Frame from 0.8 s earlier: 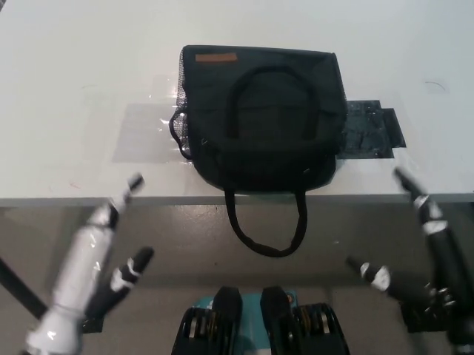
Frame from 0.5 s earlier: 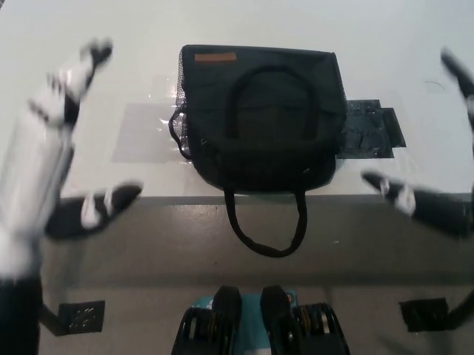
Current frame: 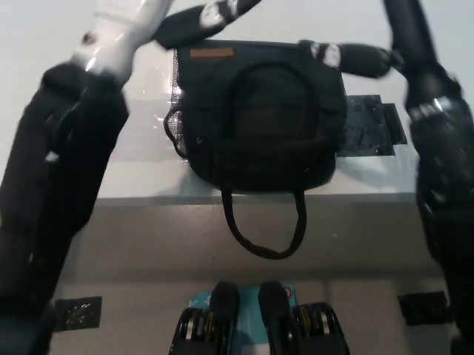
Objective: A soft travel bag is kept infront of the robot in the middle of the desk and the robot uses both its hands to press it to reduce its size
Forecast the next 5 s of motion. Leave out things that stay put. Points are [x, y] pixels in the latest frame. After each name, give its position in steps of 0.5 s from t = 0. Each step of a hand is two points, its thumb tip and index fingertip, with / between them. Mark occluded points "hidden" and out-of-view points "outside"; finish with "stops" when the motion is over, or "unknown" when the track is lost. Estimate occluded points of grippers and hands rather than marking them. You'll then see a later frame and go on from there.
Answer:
black soft travel bag: [260, 120] [259, 119] [259, 118] [260, 119] [258, 131] [255, 149] [250, 172] [247, 171] [246, 165] [244, 159] [243, 158]
left robot hand: [267, 0]/[204, 0] [257, 0]/[213, 0] [260, 9]/[221, 0] [272, 20]/[233, 0] [271, 72]/[231, 43] [266, 128]/[225, 92] [258, 149]/[222, 115] [250, 143]/[216, 110] [224, 114]/[201, 80] [204, 104]/[184, 67] [184, 143]/[167, 84]
right robot hand: [300, 44]/[374, 0] [268, 42]/[317, 0] [265, 58]/[306, 0] [268, 64]/[309, 0] [266, 95]/[298, 33] [262, 132]/[287, 73] [257, 161]/[287, 102] [253, 161]/[285, 102] [249, 155]/[287, 91] [297, 151]/[332, 65] [327, 164]/[379, 56]

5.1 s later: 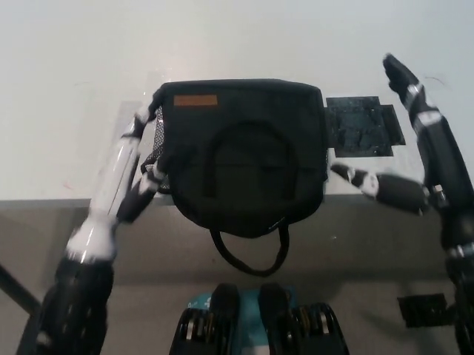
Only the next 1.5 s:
left robot hand: [180, 153]/[164, 89] [141, 262]/[141, 196] [119, 323]/[128, 266] [121, 317]/[129, 275]
right robot hand: [332, 167]/[388, 55] [331, 261]/[383, 163] [327, 323]/[373, 236] [322, 332]/[364, 250]

